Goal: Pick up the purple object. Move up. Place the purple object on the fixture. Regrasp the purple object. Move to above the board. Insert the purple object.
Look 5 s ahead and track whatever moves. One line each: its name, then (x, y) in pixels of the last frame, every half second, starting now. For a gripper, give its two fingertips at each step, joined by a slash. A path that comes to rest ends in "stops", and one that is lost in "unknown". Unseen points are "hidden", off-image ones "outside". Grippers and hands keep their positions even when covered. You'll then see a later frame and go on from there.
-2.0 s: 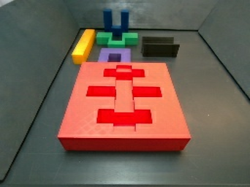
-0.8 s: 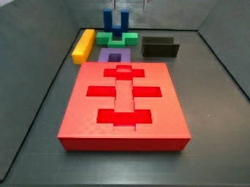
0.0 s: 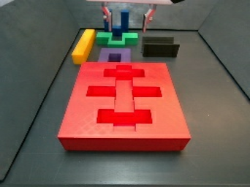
gripper: (143, 30)/(111, 29) (144, 30)/(113, 28) (144, 38)/(114, 36) (142, 52)/(114, 50) (141, 54)/(114, 53) (140, 58)/(113, 58) (138, 60)/(112, 59) (137, 66)/(111, 65) (131, 67)/(115, 66) (129, 66)/(118, 65) (127, 66)/(115, 66)

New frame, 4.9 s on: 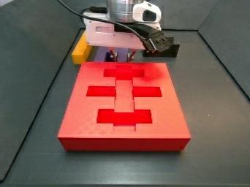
purple U-shaped block: (111, 56) (110, 52) (110, 47) (117, 41) (134, 25) (152, 15) (161, 12) (164, 17) (166, 23) (168, 30) (167, 33)
gripper: (127, 66)/(116, 65) (126, 68)/(114, 67) (127, 56)/(114, 55) (135, 47)/(122, 47) (155, 26)/(141, 26) (173, 9)/(158, 10) (183, 7)/(168, 7) (185, 11)/(172, 11) (185, 21)/(173, 20) (188, 26)/(176, 26) (188, 28)/(177, 28)

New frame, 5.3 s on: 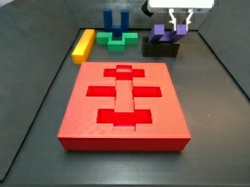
purple U-shaped block: (167, 34) (166, 35) (165, 38) (164, 40) stops
gripper: (186, 30)/(175, 31) (185, 31)/(174, 32) (189, 34)/(164, 34) (194, 20)/(167, 19) (193, 22)/(165, 20) (191, 24)/(163, 21) (192, 25)/(163, 23) (193, 24)/(161, 23) (199, 23)/(167, 22) (196, 20)/(167, 19) (188, 19)/(160, 17)

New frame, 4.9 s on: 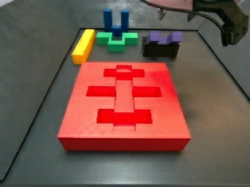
purple U-shaped block: (164, 40) (164, 40) (164, 40) (164, 40) (164, 40) (164, 40) (162, 40) (163, 39) (164, 37) (166, 31) (174, 4)
gripper: (188, 18)/(160, 17) (188, 19)/(161, 17) (190, 22)/(163, 20) (189, 28)/(164, 27) (188, 33)/(163, 33) (187, 36)/(163, 36) (180, 39)/(169, 39) (180, 39)/(169, 39) (182, 37)/(170, 37) (183, 37)/(172, 36) outside

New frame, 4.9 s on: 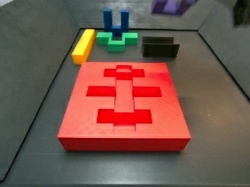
purple U-shaped block: (174, 4) hidden hidden hidden hidden (111, 1) (111, 6) (109, 19) (103, 25) (105, 34) (107, 42)
gripper: outside outside outside outside outside outside outside outside outside (141, 6)/(112, 9) (147, 18)/(118, 21)

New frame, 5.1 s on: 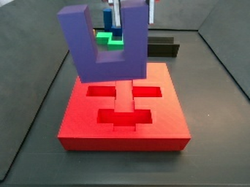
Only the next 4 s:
purple U-shaped block: (107, 44) (113, 55) (118, 71) (126, 85) (133, 92) (131, 92) (125, 96) (123, 99) (123, 101)
gripper: (149, 20)/(119, 23) (155, 36)/(126, 38) (157, 60)/(130, 62) (162, 69)/(135, 71) (169, 79)/(145, 81) (167, 80)/(142, 81) (160, 85)/(135, 86) (157, 86)/(133, 87) (155, 89)/(132, 89)

